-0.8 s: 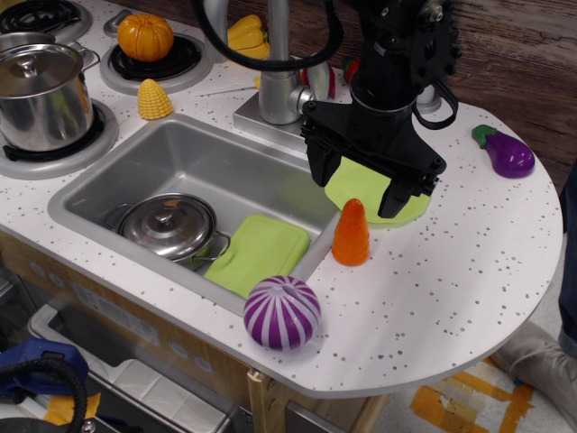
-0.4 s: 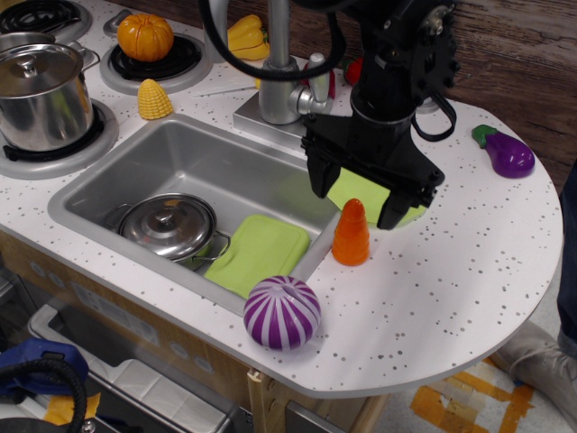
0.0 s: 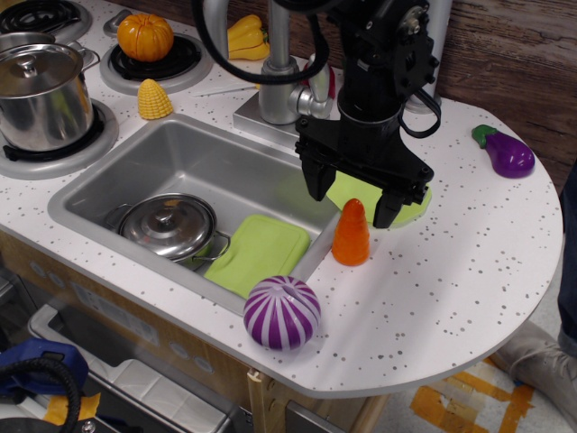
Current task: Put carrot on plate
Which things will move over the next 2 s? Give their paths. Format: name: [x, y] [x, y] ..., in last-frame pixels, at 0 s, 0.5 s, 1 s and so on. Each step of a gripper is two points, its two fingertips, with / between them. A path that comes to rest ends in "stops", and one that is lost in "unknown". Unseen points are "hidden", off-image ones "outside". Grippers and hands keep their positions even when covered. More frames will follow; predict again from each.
orange toy carrot: [351, 235] [348, 232] [343, 226] [349, 176] [352, 145]
black robot gripper: [317, 199]/[380, 227] [320, 217]/[364, 235] [325, 220]/[356, 231] [331, 170]/[362, 182] [334, 140]/[365, 153]

